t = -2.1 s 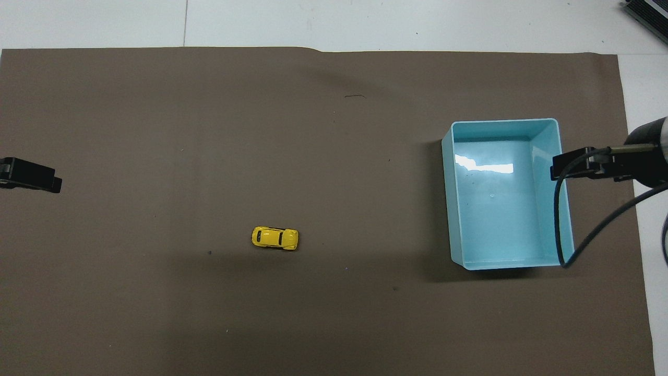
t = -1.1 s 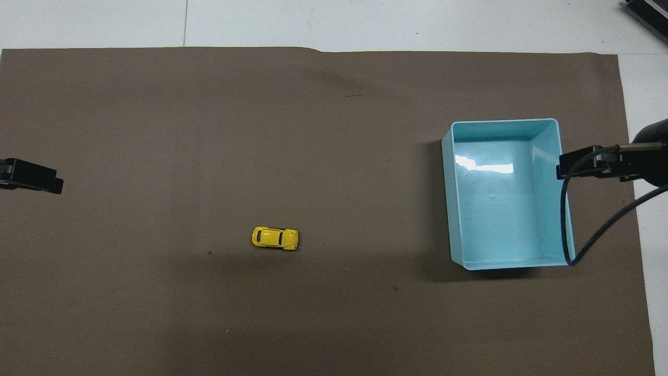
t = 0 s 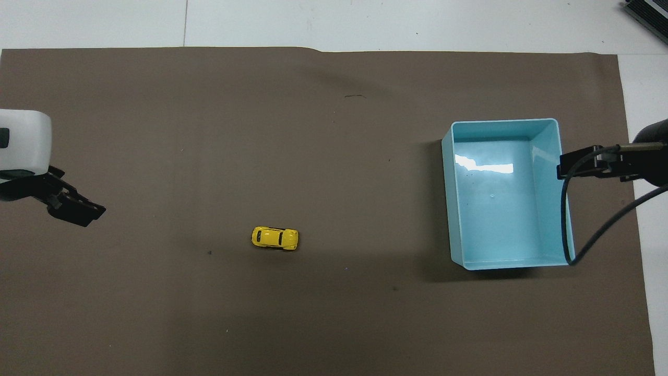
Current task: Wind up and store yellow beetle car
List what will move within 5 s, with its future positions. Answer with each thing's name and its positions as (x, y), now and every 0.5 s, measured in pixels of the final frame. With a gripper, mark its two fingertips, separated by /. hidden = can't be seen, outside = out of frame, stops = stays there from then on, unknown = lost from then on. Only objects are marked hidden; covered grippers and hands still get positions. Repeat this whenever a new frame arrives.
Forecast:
yellow beetle toy car: (274, 238) (274, 238) (274, 238) (274, 238) (274, 238) (274, 238) (275, 237) (274, 235) (264, 235) (244, 230) (223, 227)
robot's left gripper: (97, 211)/(58, 177) (113, 210)/(102, 162) (170, 212)/(169, 166) (230, 222)/(234, 181) (262, 242)/(263, 204) (268, 255)/(269, 218) (276, 248)/(275, 230) (276, 245)/(275, 228) (264, 243)/(264, 225) (248, 240)/(248, 222) (223, 235)/(223, 218)

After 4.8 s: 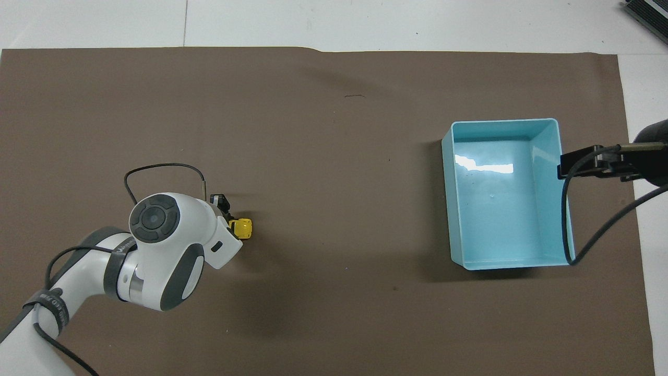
yellow beetle toy car: (229, 228) (213, 226) (218, 226) (354, 230) (423, 233) stops
robot's left gripper: (233, 237)/(233, 220) (209, 233)/(210, 216) (201, 237)/(203, 209) (194, 222)/(189, 182) (185, 197)/(155, 165) (129, 170)/(82, 159) (70, 171)/(14, 162) (67, 166)/(6, 166) (67, 177)/(6, 179) (60, 177)/outside (56, 176)/outside
robot's right gripper: (620, 175)/(561, 172) (620, 175)/(561, 172) (620, 175)/(561, 172) (620, 175)/(561, 172) (620, 175)/(561, 172) (620, 175)/(561, 172) (623, 177)/(563, 176) (600, 170)/(553, 201) (564, 174)/(542, 224) (502, 186)/(493, 236) (468, 196)/(463, 239)

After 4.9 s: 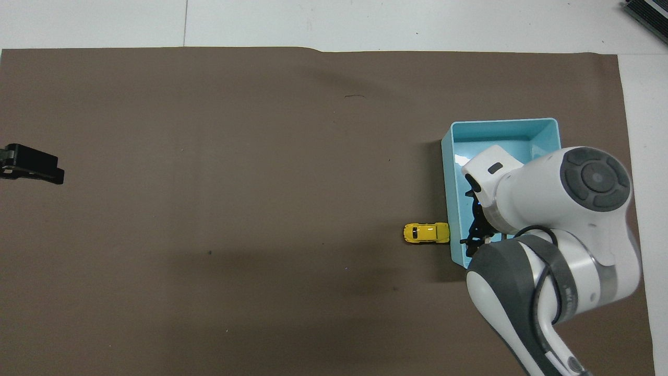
yellow beetle toy car: (427, 233) (427, 233) (427, 233) (427, 233) (427, 233) (422, 230) (414, 216) (422, 198) (481, 193) (518, 200) (512, 207)
robot's right gripper: (470, 196)/(466, 240) (451, 194)/(447, 235) (435, 196)/(432, 234) (427, 204)/(424, 241) (422, 218)/(421, 249) (417, 221)/(416, 238) (402, 198)/(399, 216) (413, 188)/(410, 207) (497, 182)/(495, 202) (527, 192)/(527, 212) (509, 198)/(509, 217)

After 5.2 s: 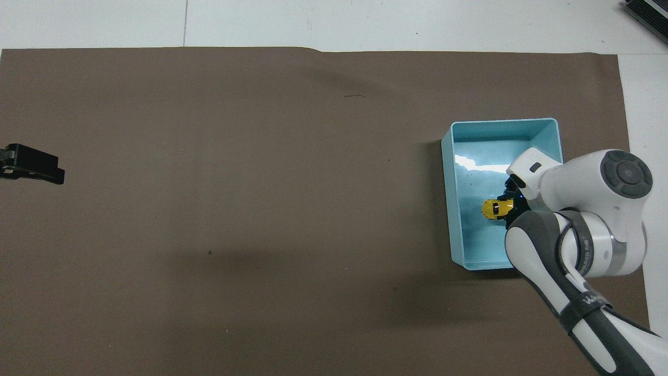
robot's right gripper: (502, 200)/(502, 218) (492, 197)/(492, 214) (490, 189)/(492, 223) (507, 174)/(507, 213) (534, 169)/(519, 209) (558, 172)/(521, 198) (561, 180)/(514, 184) (585, 176)/(533, 171) (595, 164)/(544, 157) (606, 173)/(552, 168) (610, 176)/(554, 172)

